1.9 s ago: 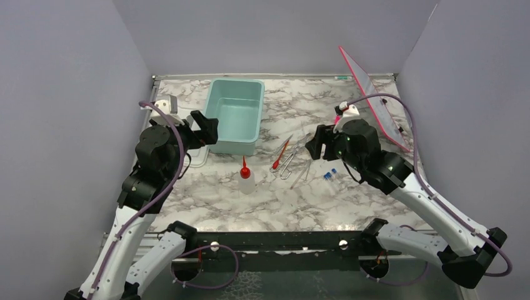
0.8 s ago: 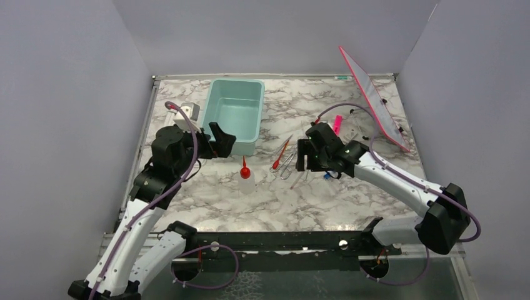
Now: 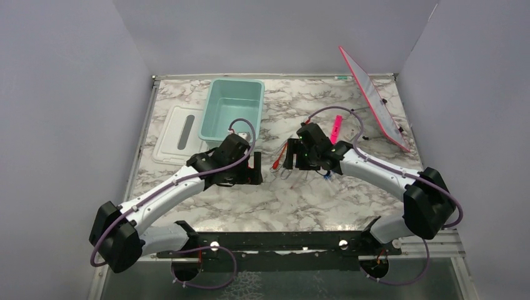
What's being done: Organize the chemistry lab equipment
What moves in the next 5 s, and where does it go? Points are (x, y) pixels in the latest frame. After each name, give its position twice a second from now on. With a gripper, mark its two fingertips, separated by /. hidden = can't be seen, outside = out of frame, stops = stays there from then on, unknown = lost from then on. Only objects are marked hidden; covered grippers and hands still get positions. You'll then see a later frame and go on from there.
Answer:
wash bottle with red nozzle: hidden hidden hidden (240, 129) (229, 106) (231, 112) (229, 109) stops
robot's left gripper: (238, 179)/(261, 180) (237, 176)/(256, 176) (243, 169)/(257, 170) (241, 121)/(257, 123) (223, 103)/(238, 102) (226, 106)/(238, 104) (224, 104)/(236, 101) (220, 103)/(233, 98) (215, 98)/(234, 91) (219, 91)/(239, 87) (238, 128)/(254, 128)
robot's right gripper: (285, 165)/(302, 166) (284, 166)/(301, 166) (286, 165)/(303, 164) (287, 149)/(304, 148) (287, 148)/(304, 146) (286, 150)/(304, 147) (286, 150)/(303, 147) (286, 150)/(303, 147) (286, 148)/(303, 145) (296, 148)/(310, 148) (306, 164)/(312, 165)

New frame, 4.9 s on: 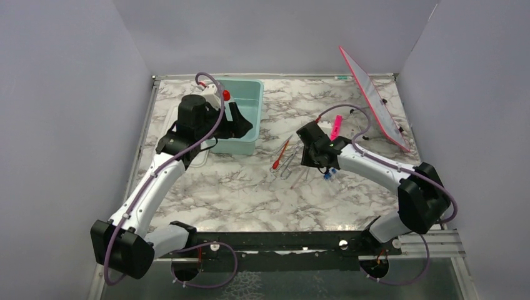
test tube brush with tan bristles: (308, 157) (308, 157) (308, 157) (314, 142) (299, 118) (286, 111) (262, 104) (241, 100) (247, 113) (248, 120) (248, 123)
robot's left gripper: (234, 124)/(252, 124) (248, 132)/(264, 134) (250, 132)/(266, 133) (253, 127)/(269, 127) (273, 127)/(285, 125) (288, 123)/(293, 123) (281, 112)/(281, 112) (244, 108)/(244, 108) (247, 126)/(248, 126) (245, 113)/(252, 114) (242, 104)/(257, 106)
robot's right gripper: (305, 161)/(312, 162) (308, 168)/(313, 169) (309, 167)/(309, 167) (312, 159)/(312, 159) (300, 135)/(300, 135) (286, 133)/(286, 133) (281, 134)/(289, 132) (287, 132)/(297, 131) (288, 134)/(298, 133) (292, 139)/(304, 139) (290, 149)/(300, 151)

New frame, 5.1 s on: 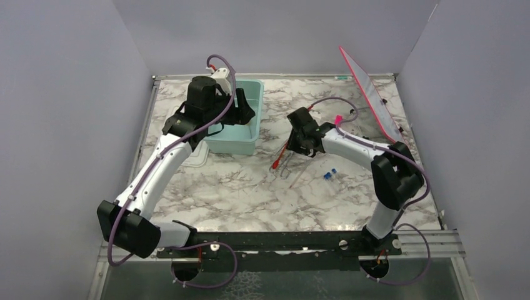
metal crucible tongs: (289, 159) (289, 159) (288, 158) (291, 157) (298, 151) (294, 144) (291, 137) (278, 124) (244, 96) (246, 113) (250, 122)
robot's left gripper: (240, 111)/(255, 112) (239, 115)/(254, 116) (239, 115)/(254, 116) (240, 115)/(255, 117) (250, 129)/(264, 129) (282, 146)/(294, 146) (292, 144)/(294, 144) (285, 135)/(285, 135) (246, 104)/(246, 104) (247, 128)/(247, 128) (245, 127)/(249, 127)
robot's right gripper: (289, 148)/(296, 150) (291, 150)/(299, 154) (291, 149)/(296, 152) (297, 152)/(298, 152) (307, 145)/(308, 146) (297, 136)/(298, 136) (289, 131)/(290, 131) (288, 124)/(297, 128) (298, 121)/(309, 124) (299, 122)/(311, 124) (301, 123)/(313, 125)

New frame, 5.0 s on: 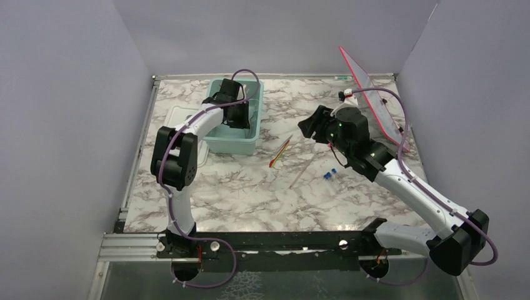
clear plastic pipette: (301, 139) (301, 139) (301, 139) (301, 139) (298, 130) (289, 120) (283, 123) (275, 121) (251, 102) (252, 117) (252, 122)
robot's left gripper: (245, 127)/(249, 127) (244, 107)/(252, 108) (237, 114)/(252, 114) (238, 117)/(254, 118) (246, 119)/(262, 117) (267, 116)/(277, 113) (282, 113)/(285, 112) (280, 110)/(281, 110) (252, 104)/(253, 104) (250, 125)/(253, 126) (244, 111)/(254, 112)
robot's right gripper: (301, 123)/(313, 125) (300, 142)/(312, 144) (300, 144)/(307, 144) (302, 138)/(304, 138) (300, 137)/(300, 137) (284, 123)/(284, 123) (281, 124)/(281, 124) (282, 124)/(289, 123) (295, 134)/(303, 134) (299, 144)/(308, 146) (295, 156)/(304, 158)

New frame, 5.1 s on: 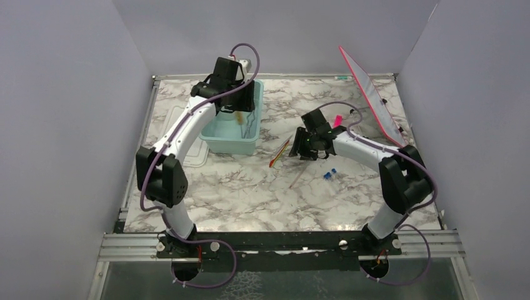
set of coloured plastic spatula spoons: (280, 154) (280, 154) (279, 153) (280, 149) (262, 118) (241, 108) (243, 120) (248, 123) stops
robot's left gripper: (243, 107)/(254, 108) (235, 115)/(249, 116) (232, 116)/(247, 118) (224, 107)/(241, 109) (196, 92)/(217, 91) (185, 92)/(209, 89) (189, 94)/(212, 90) (192, 95)/(215, 91) (196, 99)/(219, 96) (196, 99)/(220, 96) (201, 101)/(223, 98)
robot's right gripper: (290, 155)/(300, 158) (273, 158)/(281, 160) (277, 158)/(279, 159) (282, 154)/(282, 154) (258, 114)/(258, 114) (242, 120)/(242, 120) (240, 120)/(242, 120) (241, 113)/(246, 113) (268, 106)/(281, 110) (280, 135)/(290, 138) (281, 140)/(286, 141)

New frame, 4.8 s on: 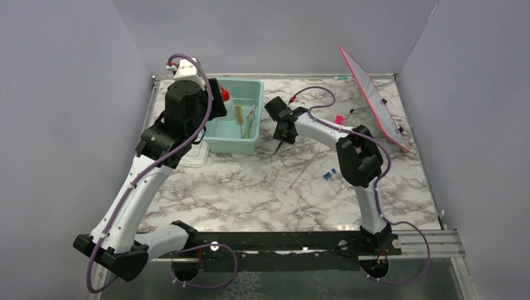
metal tweezers: (282, 143) (282, 143) (278, 126) (263, 115) (254, 114) (245, 113) (247, 122) (249, 126) hidden (250, 127) (250, 127)
robot's left gripper: (199, 101)/(222, 97) (203, 103)/(225, 100) (212, 107)/(235, 106) (250, 128)/(263, 127) (261, 125)/(262, 125) (250, 121)/(250, 121) (249, 126)/(249, 126) (245, 130)/(251, 130) (263, 117)/(276, 120) (287, 127)/(300, 132) (302, 166)/(312, 172)
robot's right gripper: (281, 139)/(287, 141) (282, 141)/(283, 141) (279, 123)/(280, 123) (261, 114)/(262, 115) (255, 111)/(255, 111) (260, 106)/(269, 107) (281, 124)/(291, 126) (299, 133)/(310, 137) (306, 132)/(317, 135) (331, 118)/(343, 122) (352, 114)/(364, 119)

